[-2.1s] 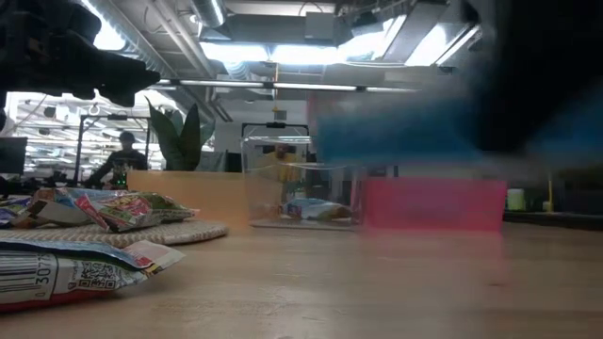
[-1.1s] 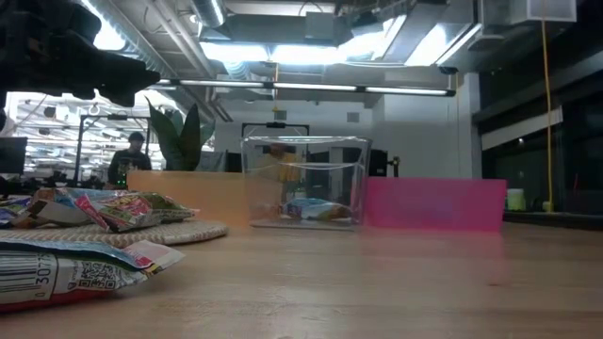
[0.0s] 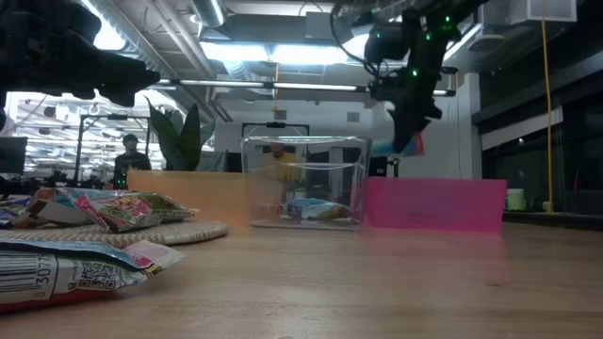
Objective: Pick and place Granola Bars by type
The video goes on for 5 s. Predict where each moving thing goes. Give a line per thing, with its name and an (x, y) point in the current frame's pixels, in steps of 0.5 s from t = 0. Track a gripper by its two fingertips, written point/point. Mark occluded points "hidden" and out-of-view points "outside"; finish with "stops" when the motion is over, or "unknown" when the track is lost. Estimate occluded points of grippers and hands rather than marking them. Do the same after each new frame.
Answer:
blue granola bar: (398, 147) (420, 179) hidden hidden hidden hidden hidden hidden hidden hidden hidden
robot's right gripper: (400, 158)/(402, 158) (423, 190)/(425, 190) (422, 193)/(425, 194) (414, 191)/(422, 193) (380, 144)/(387, 149) (373, 120)/(379, 124) (451, 107)/(454, 115) (556, 70)/(554, 88) outside outside outside

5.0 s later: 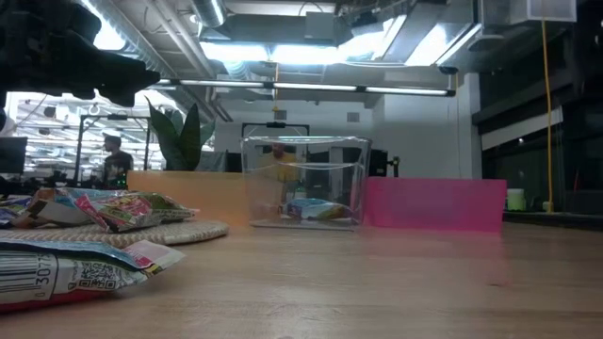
green and orange granola bar: hidden hidden hidden (564, 175) (419, 101) (302, 49) (270, 10) (256, 7) stops
robot's left gripper: (158, 77)/(145, 69) (158, 77)/(145, 69) (158, 77)/(145, 69) (158, 77)/(144, 68) (159, 75)/(145, 66) (162, 62)/(150, 52) (169, 68)/(159, 55) (175, 40)/(162, 26) (226, 49)/(215, 28) (272, 17)/outside (278, 33)/(278, 23)
robot's right gripper: outside outside outside (578, 185)/(576, 189) (346, 100)/(352, 102) (267, 19)/(272, 23) outside outside outside outside outside

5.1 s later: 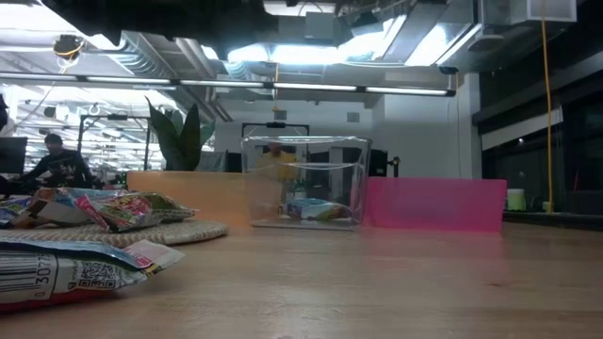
green and orange granola bar: (259, 11) (247, 4) (226, 29) (223, 93) (216, 149) (212, 165) (209, 175) hidden hidden hidden hidden
robot's left gripper: (278, 30)/(278, 24) (261, 16)/(261, 13) (241, 60)/(242, 59) (218, 126)/(219, 126) (207, 171)/(208, 171) (208, 170)/(211, 173) (214, 161)/(221, 166) (216, 163)/(222, 167) (215, 128)/(216, 126) (198, 118)/(187, 108) (176, 156)/(165, 146)
robot's right gripper: outside outside outside (377, 25)/(374, 29) (384, 15)/(380, 19) (380, 16)/(378, 21) outside/(390, 3) outside stops

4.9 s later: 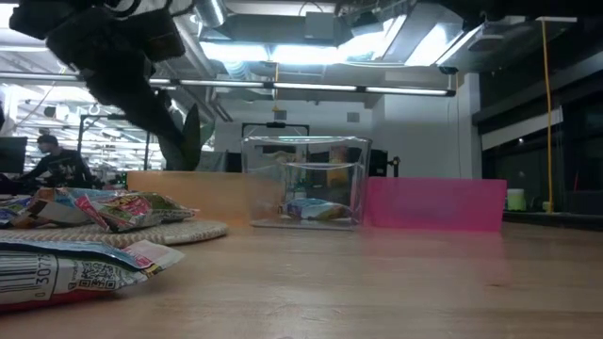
pink and teal granola bar: (133, 211) (133, 211) (133, 211) (134, 209) (128, 210) (126, 208) (139, 170) (201, 38) hidden hidden (313, 24)
robot's left gripper: (183, 144)/(172, 133) (163, 184)/(149, 177) (150, 190)/(131, 173) (161, 198)/(153, 181) (160, 212)/(154, 214) (162, 208)/(159, 209) (172, 177)/(170, 177) (241, 59)/(239, 54) outside (306, 17)/(307, 13) (315, 31)/(316, 28)

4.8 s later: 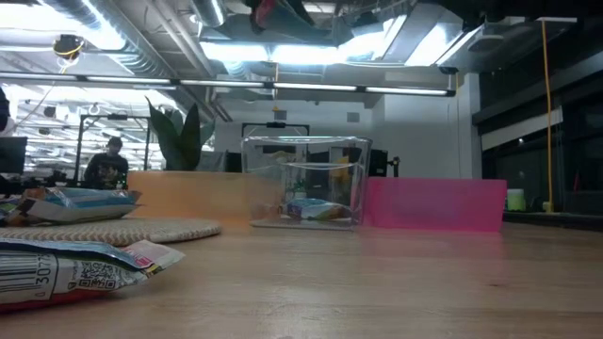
pink and teal granola bar: (300, 23) (334, 25) (361, 42) (378, 83) (390, 115) (399, 141) (407, 167) (410, 186) (410, 204) (411, 215) (411, 215)
robot's left gripper: (309, 33)/(310, 29) (330, 36)/(331, 32) (383, 46)/(385, 42) (394, 88)/(396, 85) (402, 126)/(403, 124) (406, 162)/(407, 161) (419, 171)/(420, 170) (419, 174)/(420, 173) (418, 174)/(421, 170) (392, 124)/(396, 118) (332, 103)/(333, 94)

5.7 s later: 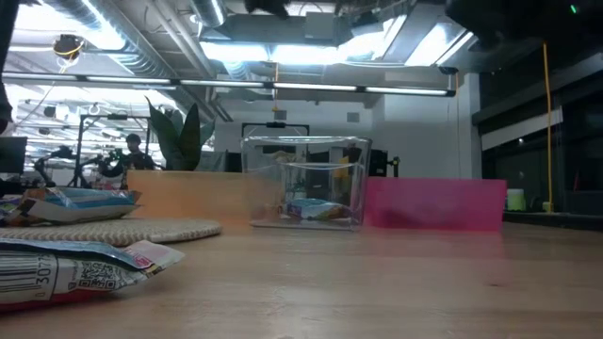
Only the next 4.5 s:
robot's left gripper: (287, 15)/(288, 3) outside (184, 7)/outside (152, 95)/(149, 87) (132, 139)/(132, 132) (98, 161)/(99, 154) (81, 177)/(76, 172) (80, 201)/(76, 204) (79, 207)/(75, 213) (88, 199)/(86, 200)
robot's right gripper: (453, 10)/(448, 15) (483, 86)/(476, 88) stops

